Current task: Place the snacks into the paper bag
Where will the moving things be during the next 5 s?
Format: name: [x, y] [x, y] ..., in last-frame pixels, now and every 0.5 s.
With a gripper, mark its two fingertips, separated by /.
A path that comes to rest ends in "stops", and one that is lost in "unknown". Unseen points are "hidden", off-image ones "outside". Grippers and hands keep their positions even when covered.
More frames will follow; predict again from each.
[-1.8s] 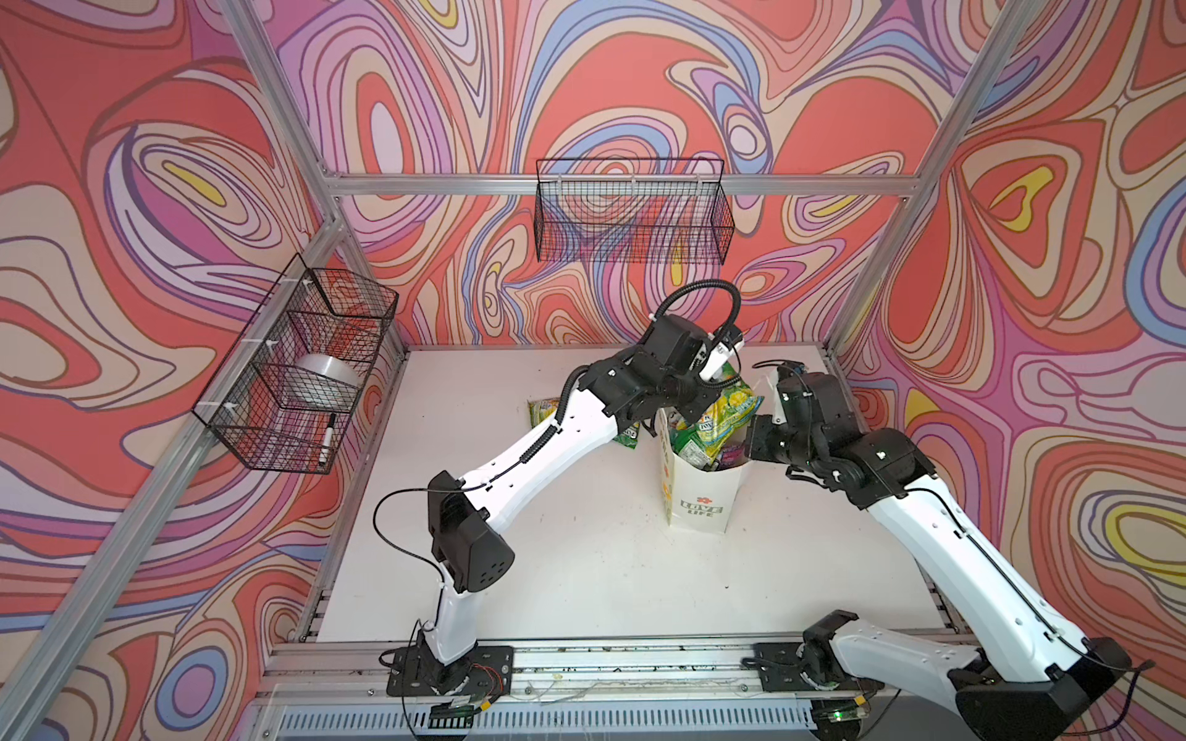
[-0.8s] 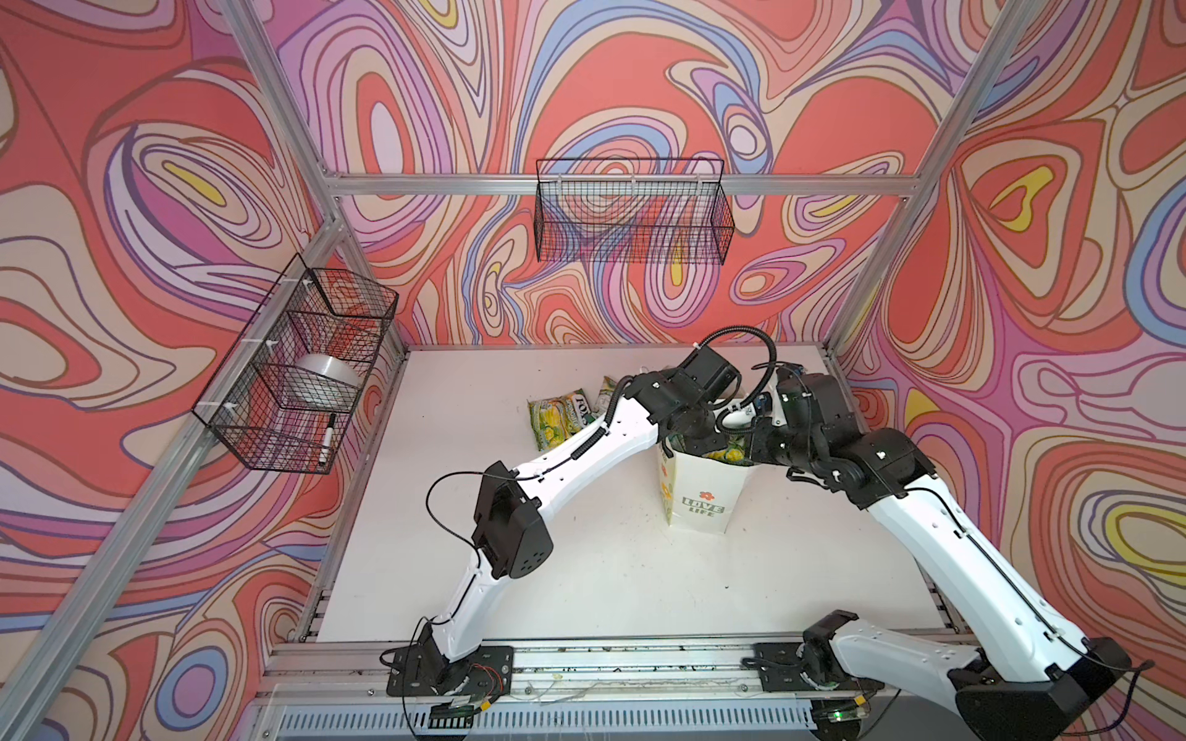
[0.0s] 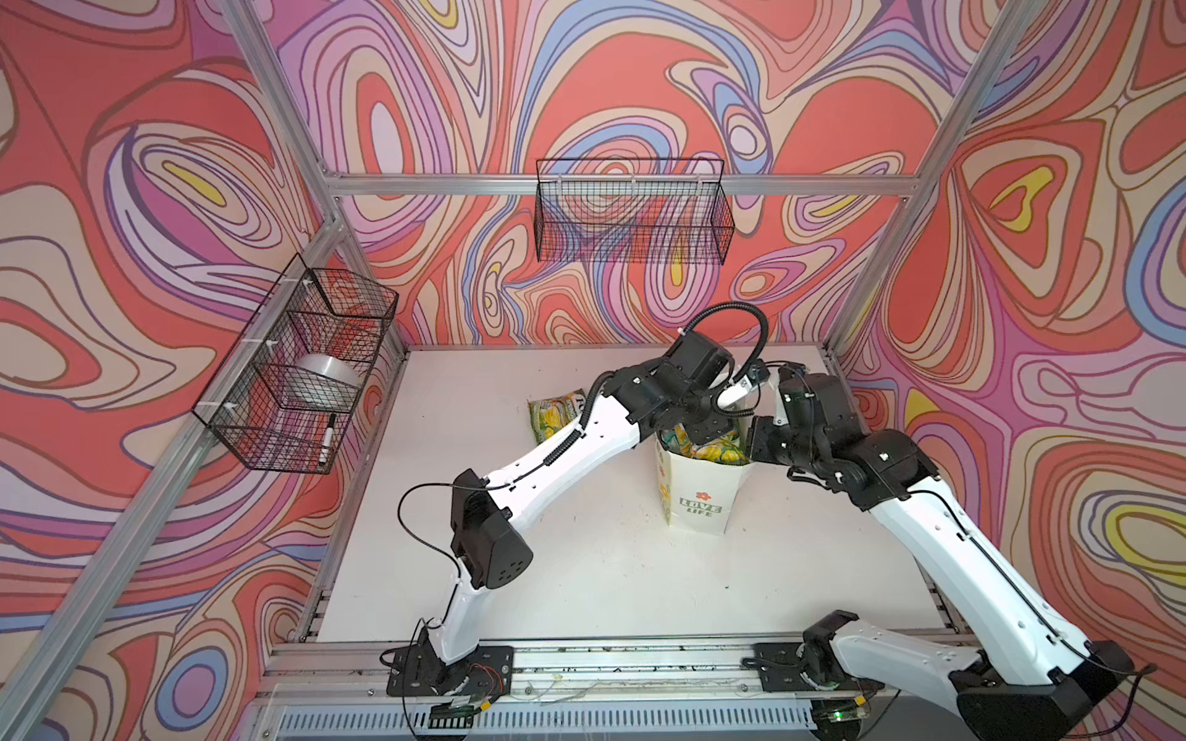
robot's left gripper: [712, 392]/[729, 425] [717, 406]/[723, 417] [714, 412]/[724, 426] [690, 339]/[728, 374] [558, 379]/[611, 394] [522, 432]/[564, 420] [526, 412]/[564, 401] [534, 420]/[567, 410] [545, 418]/[557, 413] [544, 426]/[549, 423] [538, 417]/[542, 415]

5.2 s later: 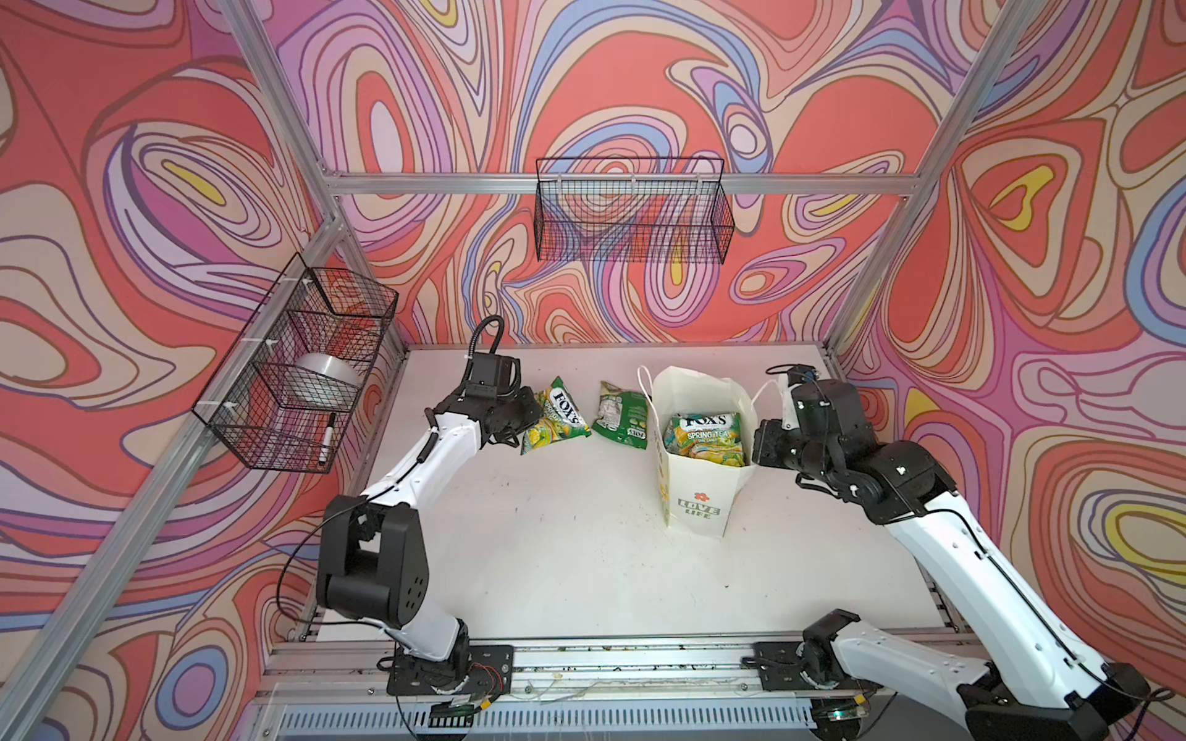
yellow-green Fox's candy packet: [552, 417] [552, 395] [613, 359] [710, 387] [711, 416] [714, 437] stops
robot's left gripper: [534, 415]/[538, 413] [532, 392]/[537, 389] [589, 353]/[595, 353] [687, 365]/[693, 368] [702, 383]/[707, 387] [706, 418]/[709, 425] [703, 409]/[716, 435] [700, 383]/[712, 396] [702, 419]/[706, 422] [715, 429]/[718, 433] [713, 409]/[729, 424]

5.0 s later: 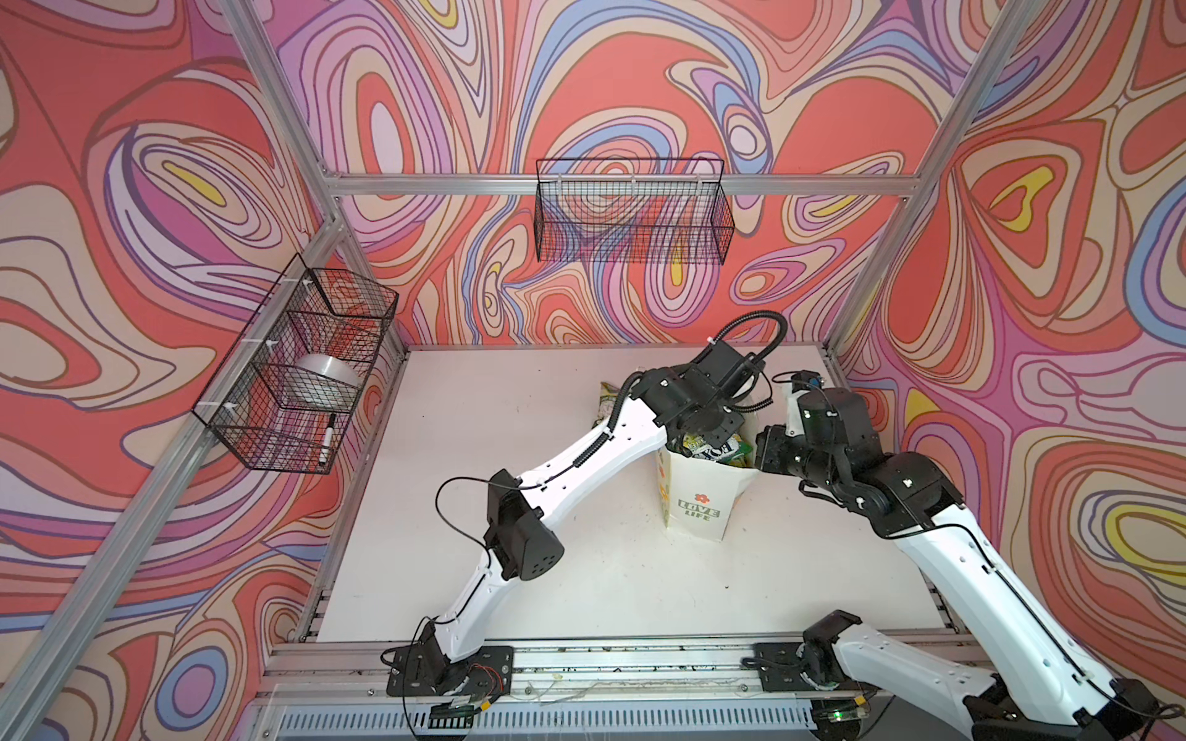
dark green snack packet: [621, 415] [621, 415] [621, 415] [621, 415] [621, 415] [621, 416] [623, 413] [613, 417] [587, 446] [581, 456] [580, 458]
robot's left gripper: [713, 409]/[729, 424] [642, 355]/[692, 388] [549, 413]/[600, 422] [568, 428]/[610, 427] [585, 407]/[625, 409] [596, 412]/[629, 414] [606, 412]/[620, 412] [601, 412]/[607, 411] [586, 391]/[593, 390] [558, 403]/[595, 398] [552, 436]/[592, 439]

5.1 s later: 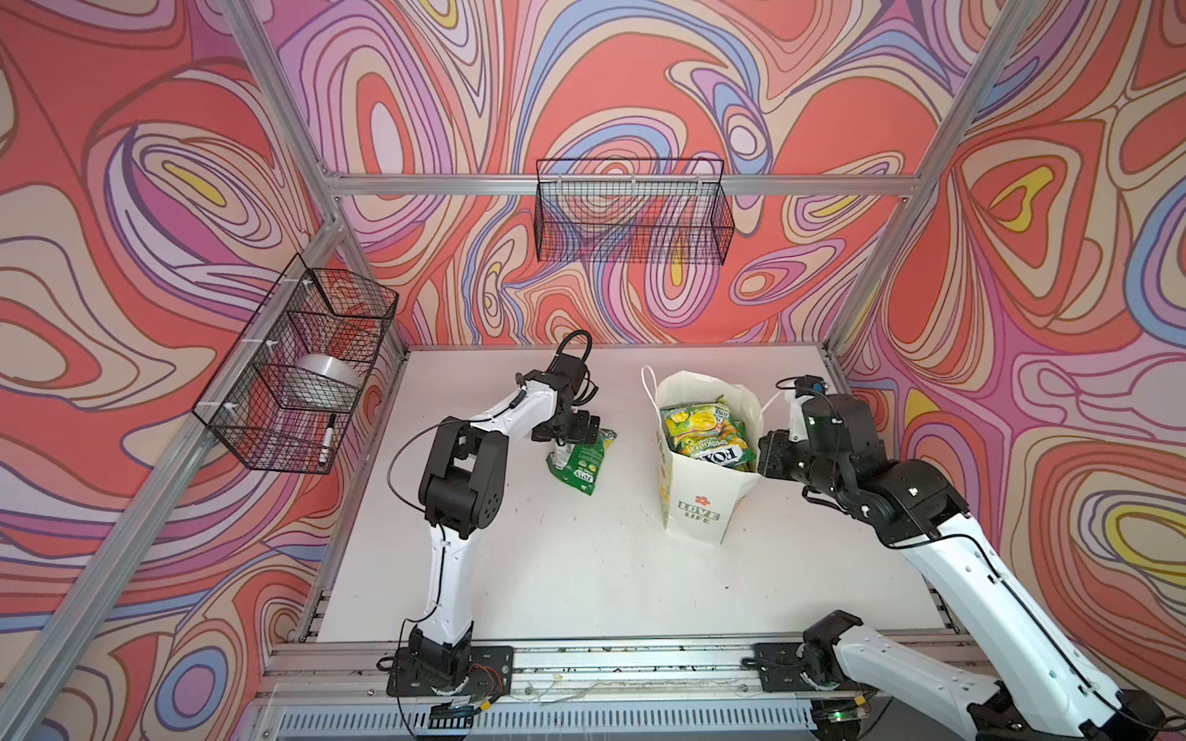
dark green snack packet: [580, 458] [580, 458] [577, 449] [565, 438] [564, 434] [594, 410] [624, 385] [719, 400] [735, 419] [732, 429] [734, 441]
robot's left gripper: [552, 438]/[592, 441] [561, 444]/[585, 445] [569, 442]/[577, 441] [561, 421]/[566, 420] [548, 422]/[552, 421] [532, 409]/[536, 409] [612, 371]/[617, 371] [743, 371]/[749, 373] [728, 391]/[733, 393] [724, 409]/[730, 411] [727, 432]/[732, 434]

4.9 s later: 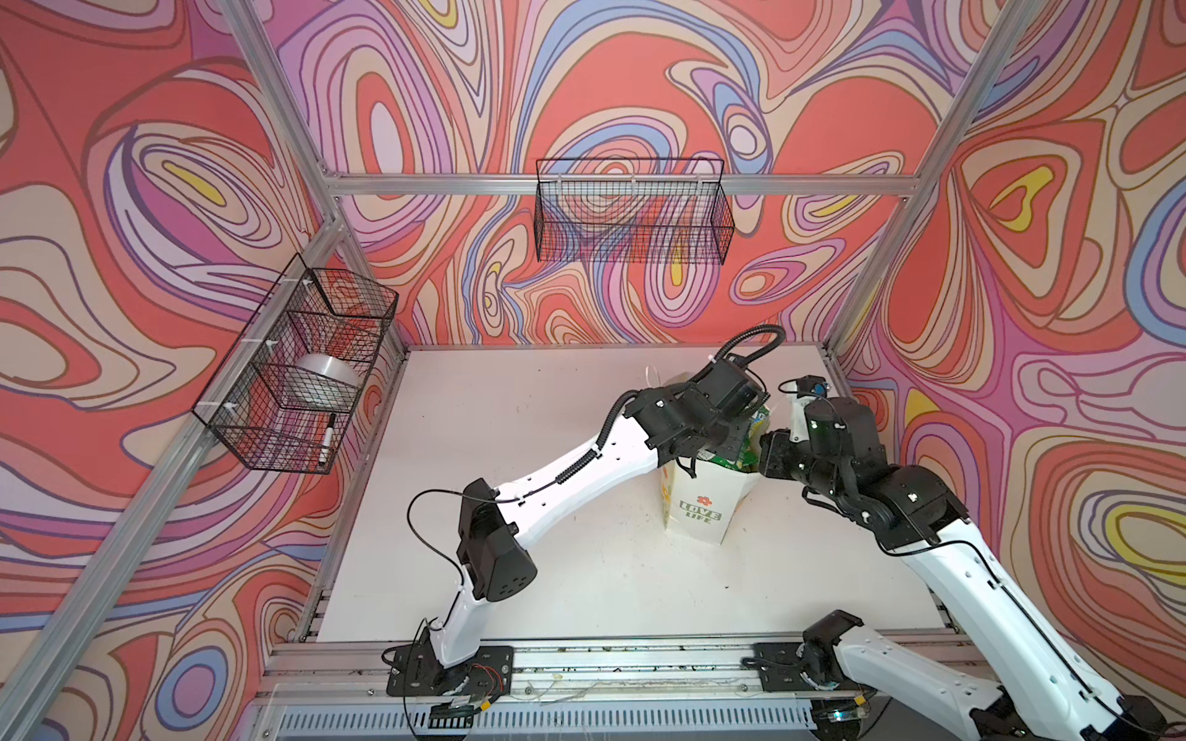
white paper bag: [708, 458] [708, 458] [708, 458] [708, 458] [707, 457] [706, 454] [706, 454] [706, 454] [669, 439] [628, 446] [627, 446]
yellow-green Fox's candy packet: hidden hidden hidden hidden hidden hidden [698, 430] [697, 430] [662, 415] [617, 426] [615, 426]
dark green snack packet: [734, 441] hidden hidden hidden hidden [725, 439] [726, 439] [726, 439] [688, 415] [656, 428] [654, 429]
robot's left gripper: [725, 428]/[731, 430] [722, 441]/[730, 444] [715, 430]/[744, 442] [744, 424]/[759, 430] [721, 448]/[736, 453] [715, 408]/[755, 422] [629, 362]/[686, 380] [661, 380]/[663, 381] [644, 376]/[645, 376] [591, 389]/[592, 389] [562, 381]/[612, 383]
robot's right gripper: [762, 439]/[762, 439] [762, 439]/[762, 439] [763, 438]/[763, 438] [763, 438]/[763, 438] [765, 439]/[765, 439] [765, 437]/[765, 437] [764, 436]/[764, 436] [762, 434]/[762, 434] [726, 383]/[726, 383] [697, 394]/[697, 394] [680, 381]/[715, 389]

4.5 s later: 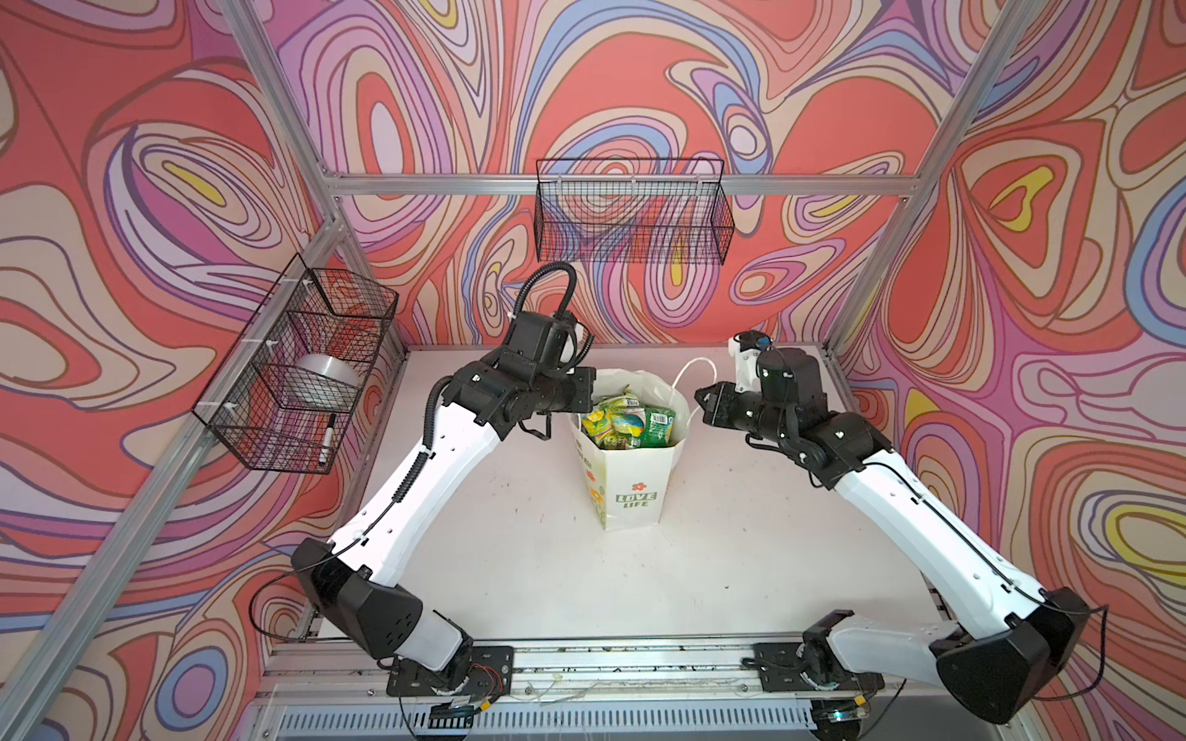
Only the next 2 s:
robot's left gripper: [591, 389]/[592, 389] [562, 381]/[612, 383] [512, 414]/[564, 420] [448, 465]/[501, 456] [422, 475]/[469, 461]
robot's right gripper: [697, 394]/[697, 394] [680, 381]/[715, 389] [746, 364]/[791, 372] [757, 422]/[805, 433] [769, 435]/[813, 446]

